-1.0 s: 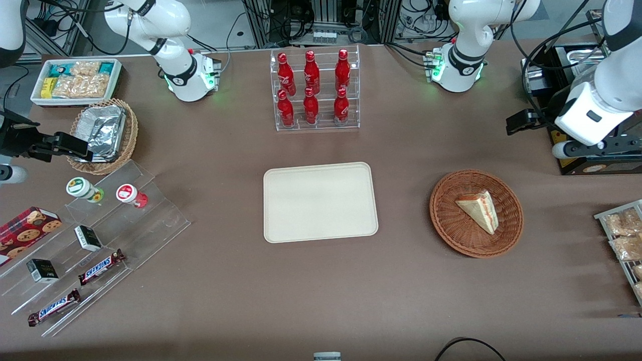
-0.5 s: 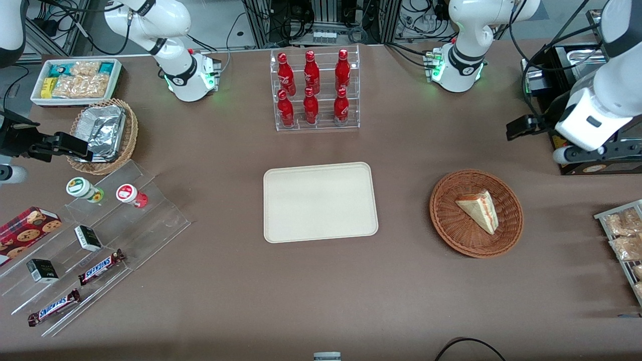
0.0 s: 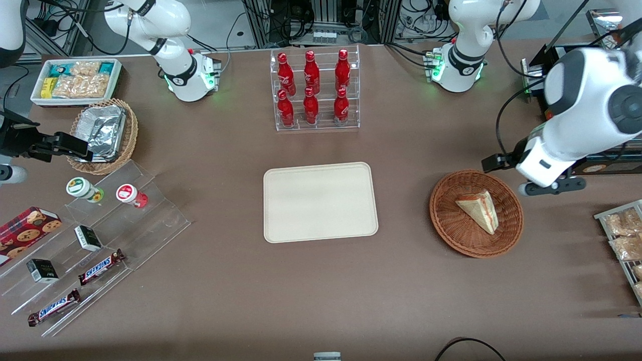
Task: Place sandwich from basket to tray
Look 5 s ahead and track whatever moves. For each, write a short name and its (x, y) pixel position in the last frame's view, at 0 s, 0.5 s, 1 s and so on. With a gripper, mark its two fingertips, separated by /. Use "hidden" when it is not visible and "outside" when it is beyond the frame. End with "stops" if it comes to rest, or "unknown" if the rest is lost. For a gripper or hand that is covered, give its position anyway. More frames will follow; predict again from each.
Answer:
triangular sandwich: (480, 211) (480, 211) (480, 211) (480, 211) (480, 211) (480, 211) (470, 206) (421, 204) (367, 201) (339, 203) (333, 204)
gripper: (487, 169)/(520, 165) (478, 181)/(508, 176) (481, 196)/(502, 180) (477, 205)/(496, 188) (472, 211)/(490, 194) (475, 205)/(482, 198) (475, 195)/(479, 192) (422, 186)/(426, 186) (363, 181)/(368, 180) (331, 188)/(335, 187) (328, 191)/(333, 190)

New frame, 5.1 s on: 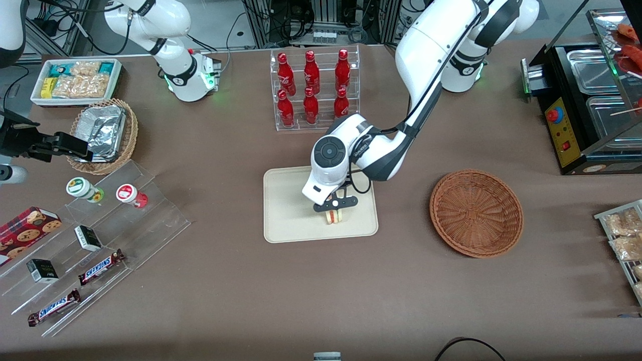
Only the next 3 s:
gripper: (328, 191)/(333, 190) (321, 193)/(338, 189) (316, 195)/(344, 190) (364, 198)/(396, 195) (405, 201)/(439, 201) (435, 186)/(471, 187) (477, 162)/(515, 166)

